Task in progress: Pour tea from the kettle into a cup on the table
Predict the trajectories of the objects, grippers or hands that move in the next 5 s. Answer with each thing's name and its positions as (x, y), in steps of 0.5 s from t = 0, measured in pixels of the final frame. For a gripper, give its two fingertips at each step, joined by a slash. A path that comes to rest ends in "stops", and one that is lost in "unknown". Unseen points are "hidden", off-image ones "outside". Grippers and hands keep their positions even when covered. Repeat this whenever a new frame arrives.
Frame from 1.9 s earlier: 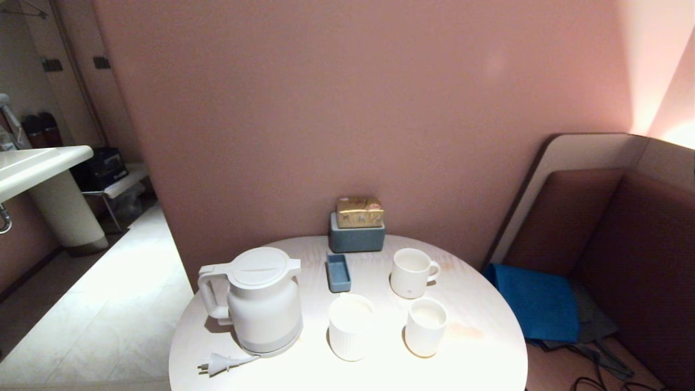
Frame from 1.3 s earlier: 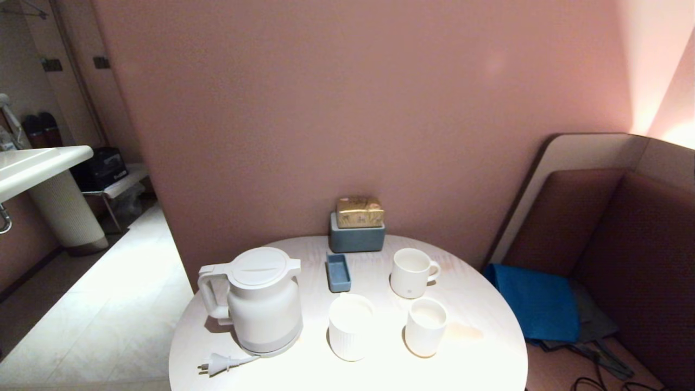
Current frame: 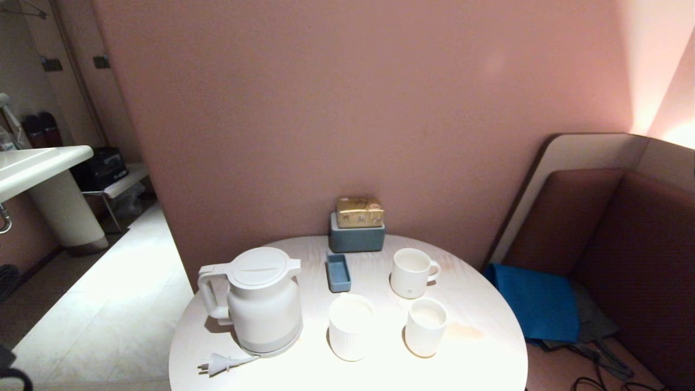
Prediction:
robot's left gripper: (14, 261)/(18, 261) (127, 261)/(130, 261) (173, 301)/(175, 301) (185, 300)/(188, 300) (172, 293)/(206, 291) (164, 298)/(212, 294) (174, 285)/(223, 281) (179, 281)/(228, 276) (178, 273)/(226, 267) (193, 273)/(215, 271) (201, 270)/(210, 269)

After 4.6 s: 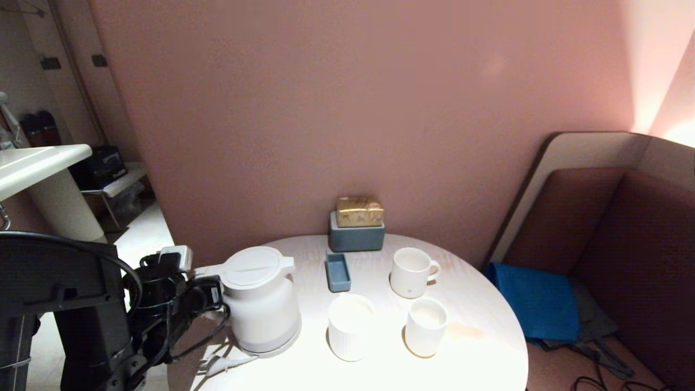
white electric kettle: (256, 299) (255, 296) (261, 274) (267, 250) (283, 220) (309, 208) (325, 218) (338, 223) (349, 227) stops
robot's left gripper: (197, 273)/(211, 271) (201, 268)/(210, 267) (200, 239)/(209, 238) (211, 214)/(220, 214) (231, 177)/(241, 177) (262, 162)/(271, 163) (282, 173)/(291, 174) (298, 178)/(306, 179) (311, 178)/(319, 180) (316, 180)/(324, 182) (320, 181)/(328, 184)

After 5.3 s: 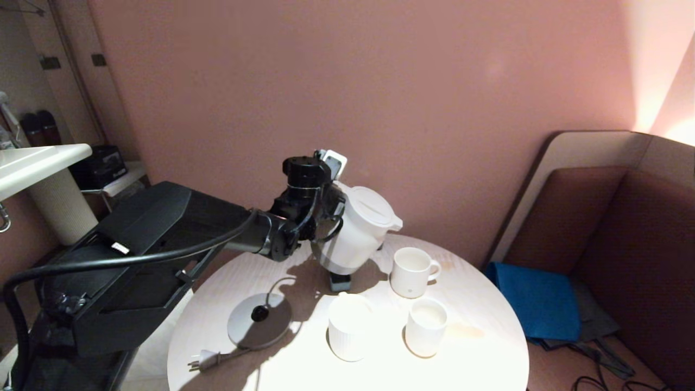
white electric kettle: (352, 228) (356, 226) (357, 231) (358, 232) (362, 230) (362, 221) (356, 217) (352, 213) (376, 219) (375, 223) (377, 228)
robot's left gripper: (322, 175)/(329, 178) (331, 169)/(338, 173) (336, 175)/(343, 180) (338, 174)/(344, 179) (341, 173)/(347, 178) (331, 169)/(338, 172) (320, 154)/(328, 157) (321, 148)/(329, 153) (340, 149)/(349, 154) (345, 154)/(353, 160) (349, 158)/(357, 163)

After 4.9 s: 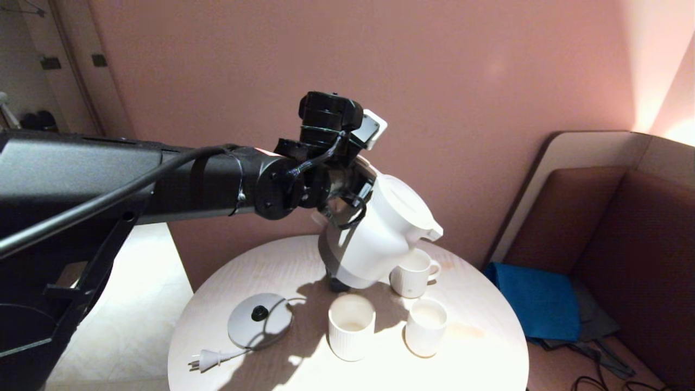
robot's left gripper: (349, 158)/(357, 163) (349, 158)/(357, 164) (350, 161)/(358, 167) (356, 155)/(364, 161) (360, 157)/(367, 163) (360, 158)/(367, 165) (361, 161)/(368, 168) (371, 162)/(377, 170) stops

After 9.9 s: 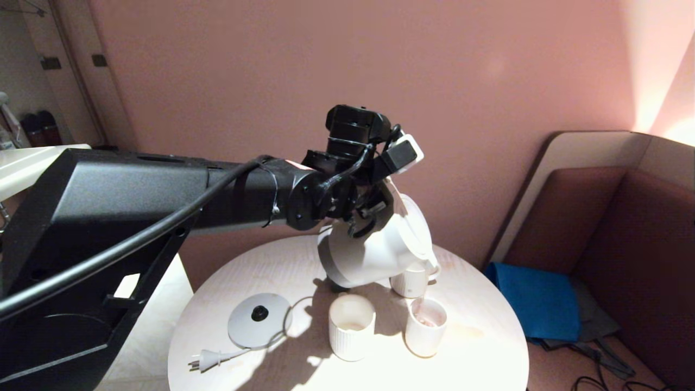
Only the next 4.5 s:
white electric kettle: (375, 236) (376, 236) (370, 241) (385, 233) (371, 221) (331, 221) (277, 227) (246, 233) (239, 248) (245, 279)
robot's left gripper: (368, 163)/(374, 171) (366, 162)/(372, 170) (354, 169)/(361, 176) (353, 168)/(362, 173) (332, 166)/(341, 168) (284, 166)/(294, 167) (224, 176)/(233, 177) (185, 193)/(195, 191) (181, 216)/(191, 214) (189, 239)/(199, 238)

